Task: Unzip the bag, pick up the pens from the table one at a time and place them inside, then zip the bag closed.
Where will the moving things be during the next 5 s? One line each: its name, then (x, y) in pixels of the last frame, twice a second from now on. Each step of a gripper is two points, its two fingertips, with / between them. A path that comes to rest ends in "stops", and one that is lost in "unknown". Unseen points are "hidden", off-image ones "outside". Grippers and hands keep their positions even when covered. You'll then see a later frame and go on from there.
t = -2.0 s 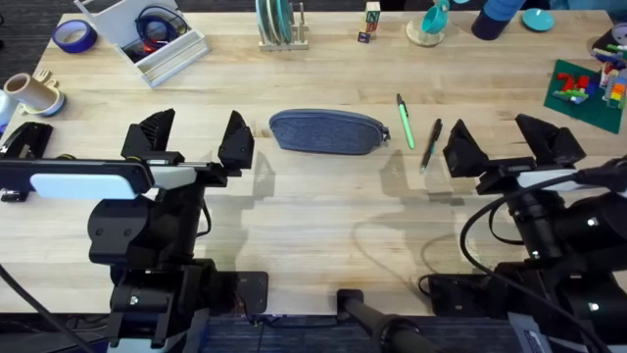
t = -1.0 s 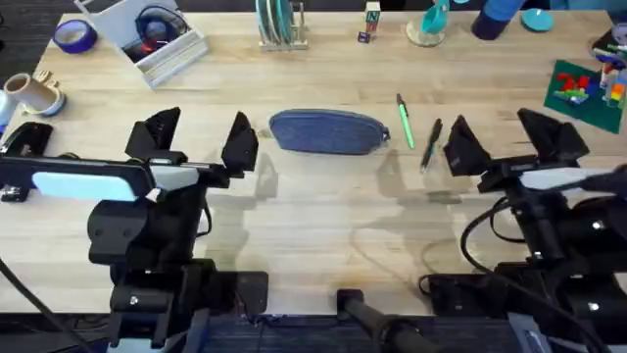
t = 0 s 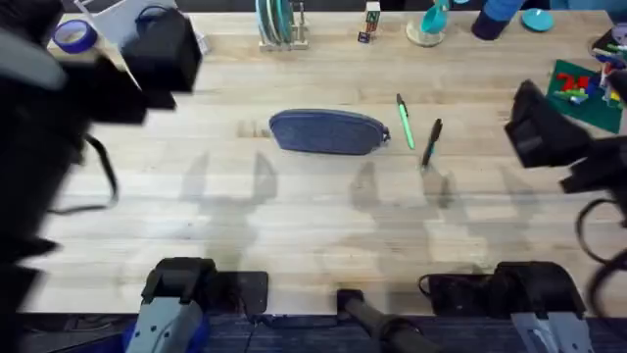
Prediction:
robot's left gripper: (59, 0)/(161, 7) outside outside outside/(191, 0) (170, 22)/(227, 57) (226, 46)/(246, 95) (257, 73)/(257, 114) (275, 98)/(274, 132) (282, 106)/(283, 140) (283, 120)/(283, 123) (283, 121)/(283, 121)
robot's right gripper: (532, 83)/(612, 75) (548, 39)/outside (548, 33)/outside (540, 34)/(622, 19) (540, 34)/(622, 19) (540, 34)/(622, 19) (539, 37)/(621, 22) (536, 49)/(616, 35) (536, 49)/(616, 35) (536, 52)/(615, 39) (503, 97)/(561, 55)

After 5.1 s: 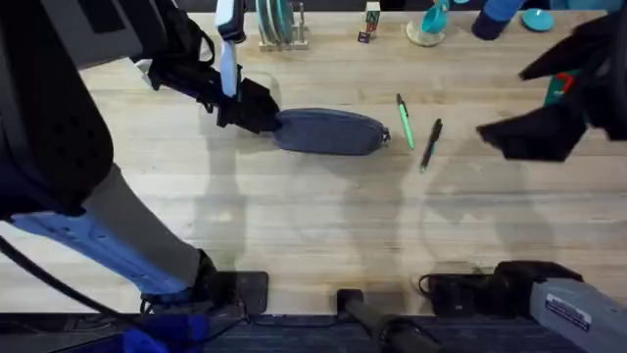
robot's right gripper: (481, 123)/(522, 74) (448, 158)/(460, 101) (419, 151)/(422, 106) (386, 156)/(386, 118) (380, 154)/(383, 118) (380, 154)/(383, 118) (382, 136)/(382, 136) stops

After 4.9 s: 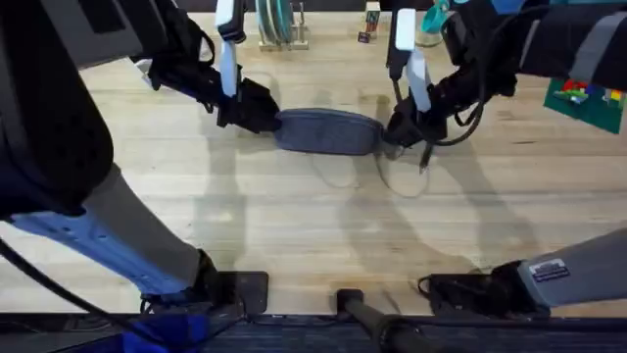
blue-gray zippered pencil bag: (327, 131) (327, 131) (326, 130) (323, 126) (317, 121) (317, 121) (317, 119) (317, 118) (317, 119) stops
robot's right gripper: (385, 137)/(385, 137) (384, 129)/(384, 129) (377, 124)/(377, 124) (367, 108)/(367, 108) (346, 102)/(346, 102) (346, 102)/(346, 102) (348, 103)/(348, 102) (344, 95)/(344, 95) (318, 87)/(318, 86) (317, 92)/(317, 92) (344, 105)/(344, 104)

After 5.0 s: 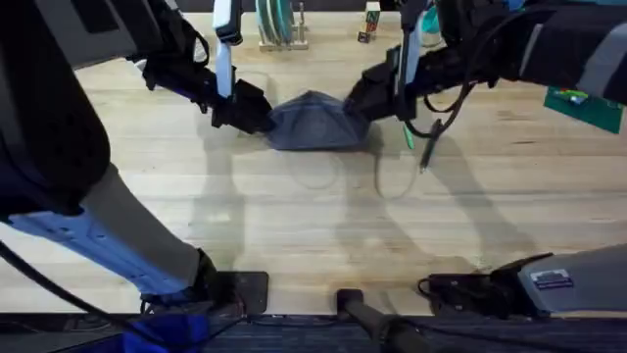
robot's right gripper: (344, 105)/(344, 104) (356, 119)/(356, 119) (369, 113)/(369, 113) (364, 112)/(364, 112) (350, 108)/(350, 108) (344, 113)/(344, 113) (329, 110)/(329, 110) (314, 103)/(314, 103) (296, 107)/(296, 106) (283, 112)/(283, 112) (282, 112)/(282, 112)

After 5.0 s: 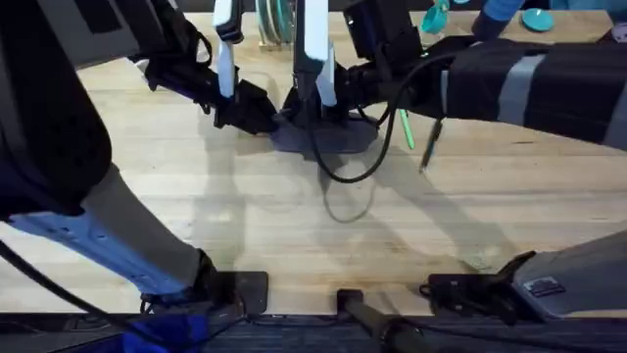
robot's left gripper: (281, 122)/(281, 122) (281, 122)/(281, 122) (281, 114)/(282, 129) (281, 104)/(283, 139) (282, 105)/(284, 139) (267, 74)/(274, 122) (246, 76)/(268, 126) (243, 96)/(270, 138) (234, 101)/(269, 150) stops
robot's right gripper: (282, 112)/(282, 112) (275, 135)/(274, 101) (275, 143)/(274, 93) (275, 144)/(274, 94) (275, 145)/(275, 95) (286, 128)/(297, 75) (328, 118)/(355, 63) (335, 120)/(364, 66) (358, 103)/(358, 103) (373, 109)/(373, 109) (352, 109)/(352, 109)

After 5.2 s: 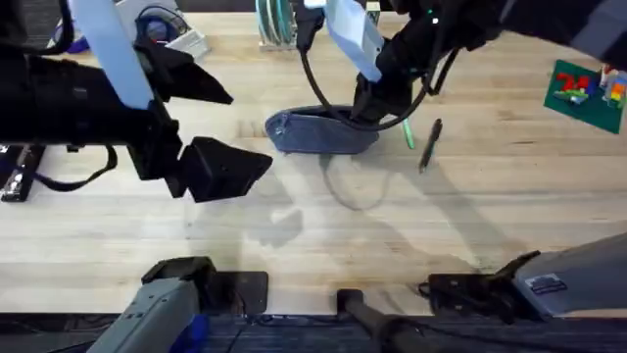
robot's right gripper: (352, 113)/(352, 113) (346, 120)/(346, 120) (343, 129)/(343, 129) (342, 129)/(342, 129) (339, 148)/(343, 114) (338, 150)/(342, 115) (338, 150)/(343, 115) (348, 151)/(353, 113) (353, 144)/(363, 103) (376, 137)/(401, 92) (401, 146)/(440, 113)

